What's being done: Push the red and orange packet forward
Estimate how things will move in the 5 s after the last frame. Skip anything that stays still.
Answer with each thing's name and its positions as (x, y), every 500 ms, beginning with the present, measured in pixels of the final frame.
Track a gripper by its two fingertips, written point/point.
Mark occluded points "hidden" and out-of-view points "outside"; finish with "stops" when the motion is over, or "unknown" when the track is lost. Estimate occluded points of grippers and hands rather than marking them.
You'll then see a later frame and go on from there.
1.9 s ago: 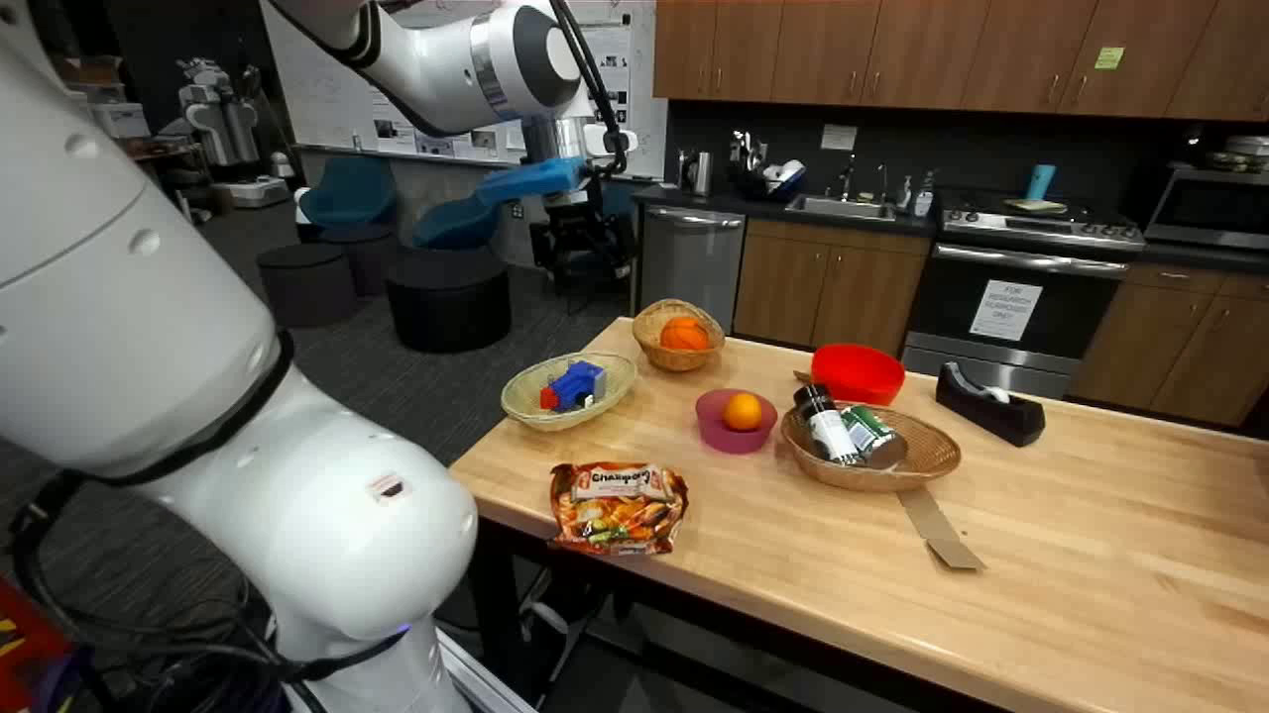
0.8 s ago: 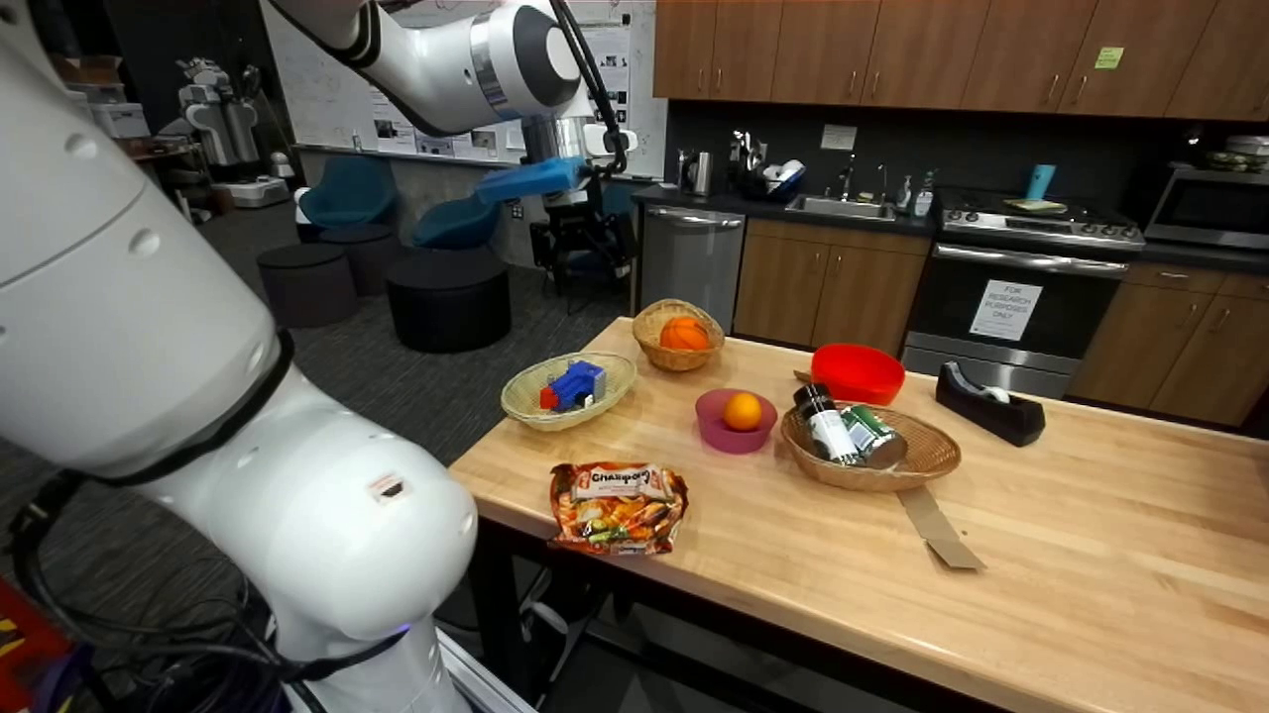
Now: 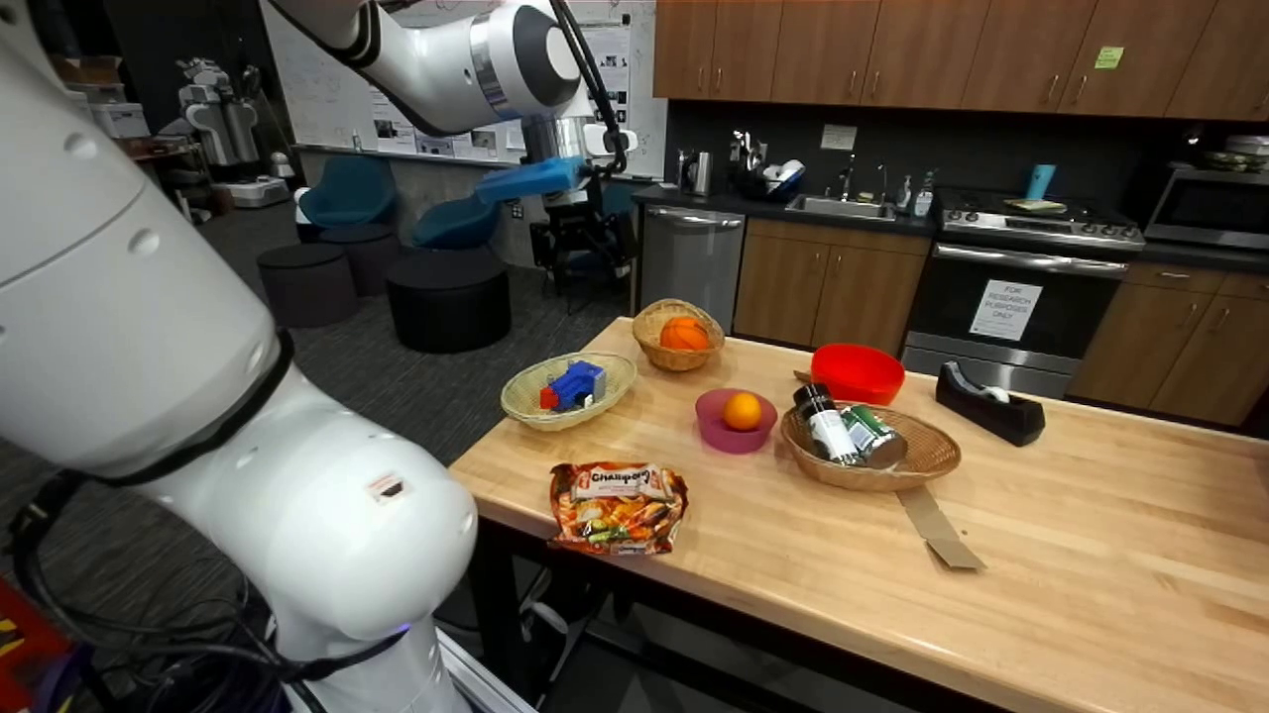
gripper: (620, 297)/(569, 298) (620, 297)/(569, 298) (620, 297)/(568, 298) (631, 305)/(578, 308) (636, 339)/(585, 340) (635, 374)/(587, 369) (648, 389)/(602, 379) (661, 400)/(618, 387) (647, 410)/(628, 403) (609, 421)/(608, 420) (584, 427)/(583, 427)

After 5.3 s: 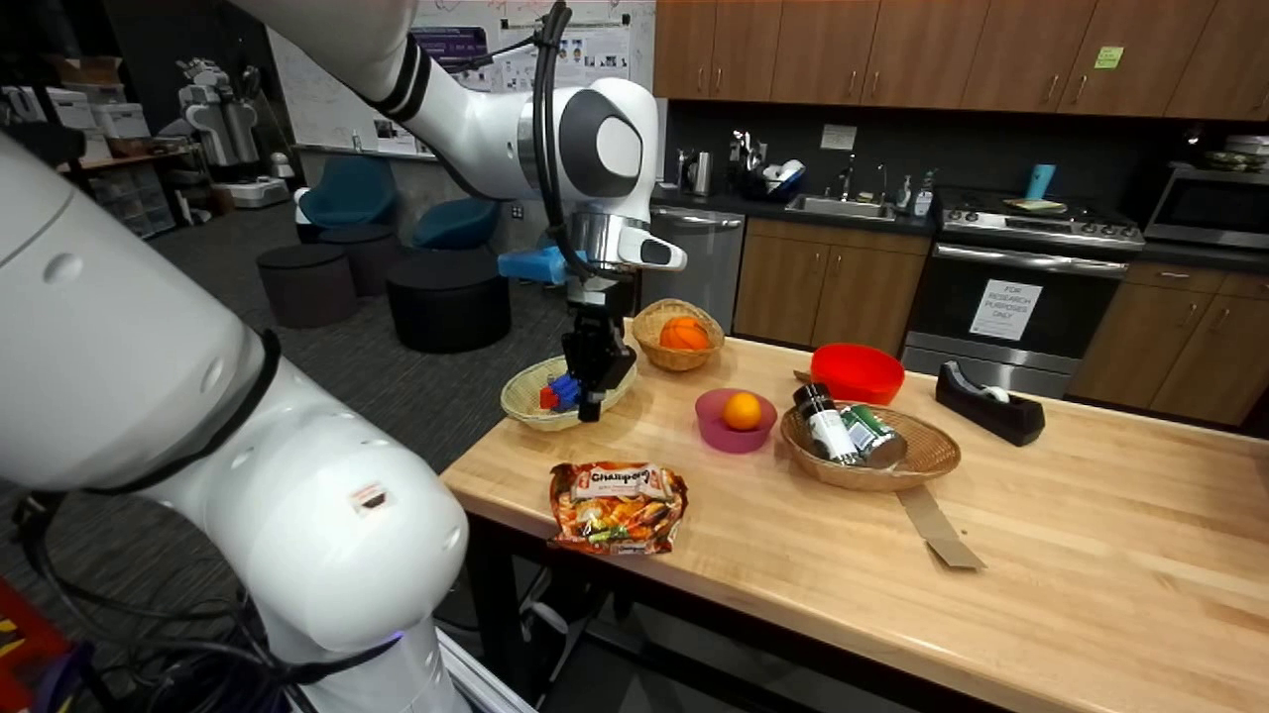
red and orange noodle packet: (617, 507) (617, 507) (617, 507) (617, 507) (630, 498) (667, 482) (688, 473) stops
gripper: (589, 423)/(589, 423) (606, 438)/(606, 437) (613, 462)/(613, 462) (613, 479)/(613, 479) (626, 483)/(626, 482) (673, 465)/(672, 465) (715, 430)/(715, 430) (702, 408)/(702, 408) (647, 398)/(647, 398) (632, 409)/(632, 409) (662, 459)/(662, 459)

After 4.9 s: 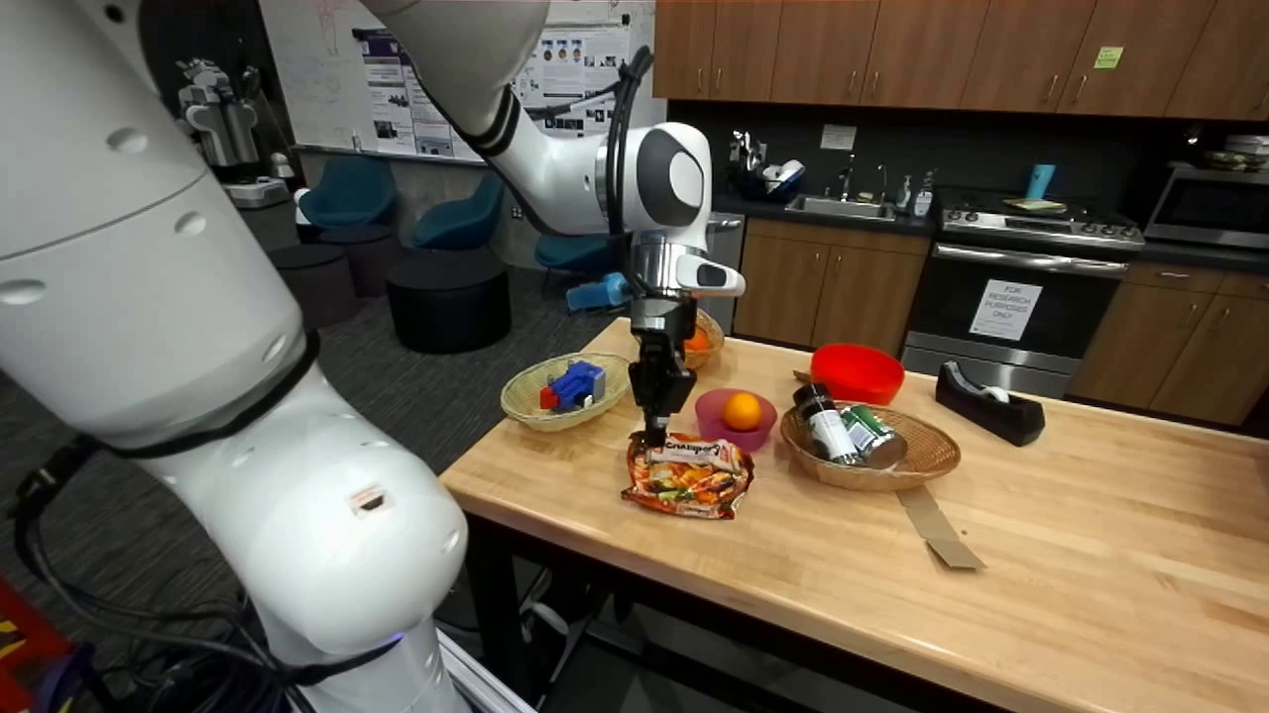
red and orange noodle packet: (688, 473) (690, 473) (702, 458) (714, 444) (714, 442) (714, 442) (714, 442) (714, 442) (714, 444) (727, 428) (738, 413)
pink bowl: (736, 420) (736, 420) (747, 410) (757, 400) (757, 400) (757, 400) (757, 400) (757, 400) (757, 400) (769, 387) (780, 376)
small orange fruit: (742, 412) (742, 412) (753, 402) (763, 392) (763, 392) (763, 392) (763, 392) (763, 392) (763, 392) (776, 380) (788, 370)
gripper: (654, 446)/(653, 446) (676, 483)/(676, 482) (693, 461)/(692, 460) (706, 436)/(706, 436) (706, 424)/(705, 424) (642, 386)/(641, 386) (637, 376)/(637, 376) (670, 434)/(669, 433) (684, 461)/(684, 461) (711, 456)/(711, 456) (727, 445)/(727, 445)

